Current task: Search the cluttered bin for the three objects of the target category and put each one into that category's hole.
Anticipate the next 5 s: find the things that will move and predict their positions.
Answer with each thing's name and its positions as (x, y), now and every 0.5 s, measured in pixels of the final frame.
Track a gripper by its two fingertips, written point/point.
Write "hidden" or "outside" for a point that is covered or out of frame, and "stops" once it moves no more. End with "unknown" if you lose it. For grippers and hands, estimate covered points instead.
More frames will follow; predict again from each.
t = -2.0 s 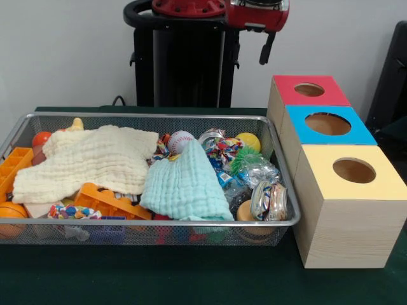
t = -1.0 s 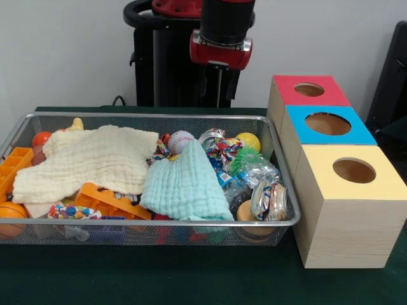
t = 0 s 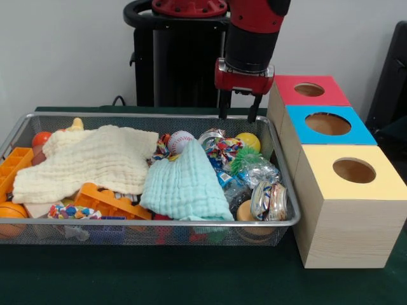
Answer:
multicolored crumpled paper: (223, 151) (223, 152) (231, 153) (244, 151) (246, 154) (247, 161) (248, 165) (248, 165) (247, 166) (244, 165) (244, 162)
crushed clear plastic bottle: (259, 173) (259, 173) (260, 174) (261, 175) (263, 176) (270, 175) (274, 174) stops
gripper: (244, 120)/(223, 118) (235, 137)/(214, 134) (242, 147)/(221, 144) (264, 150)/(243, 147) (269, 150)/(247, 146) (267, 157)/(245, 153) (268, 160)/(246, 156) (266, 160)/(248, 157) (257, 158)/(257, 158) (261, 154)/(261, 154) (276, 132)/(276, 132)

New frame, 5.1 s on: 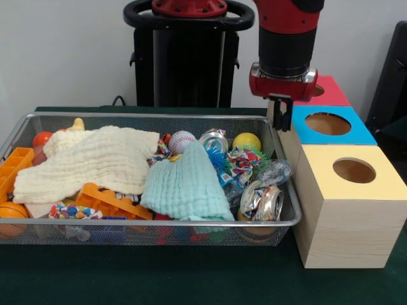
gripper: (279, 126)/(279, 126) (276, 117)/(276, 117) (245, 120)/(245, 120) (244, 134)/(244, 134) (257, 144)/(256, 144) (269, 147)/(246, 143) (268, 148)/(245, 143) (265, 151)/(241, 147) (272, 157)/(246, 153) (276, 155)/(249, 152) (266, 137)/(240, 134)

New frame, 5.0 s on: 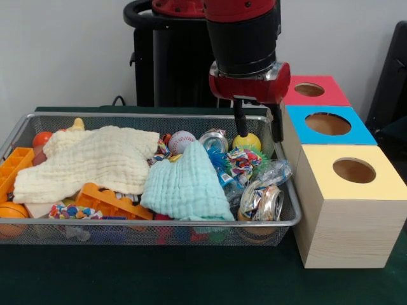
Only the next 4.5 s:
multicolored crumpled paper: (244, 162) (244, 162) (244, 162) (244, 162) (244, 162) (244, 162) (244, 162) (243, 162) (238, 162) (225, 161)
crushed clear plastic bottle: (273, 173) (273, 173) (273, 173) (273, 173) (273, 173) (273, 173) (273, 173) (271, 174) (261, 176) (255, 175)
crushed patterned can: (262, 203) (262, 203) (262, 203) (262, 203) (262, 203) (262, 203) (262, 203) (261, 202) (254, 201) (256, 201)
blue spiky ball: (216, 160) (216, 160) (216, 160) (216, 160) (216, 160) (216, 160) (216, 160) (215, 160) (213, 158) (203, 157)
crushed bottle with blue label: (230, 187) (230, 187) (230, 187) (230, 187) (230, 187) (230, 187) (230, 187) (229, 187) (226, 187) (222, 187)
gripper: (269, 139)/(243, 136) (241, 135)/(219, 131) (245, 133)/(224, 129) (266, 132)/(244, 129) (257, 139)/(236, 136) (247, 143)/(227, 140) (248, 144)/(228, 141) (267, 152)/(246, 150) (266, 171)/(246, 168) (248, 172)/(227, 169)

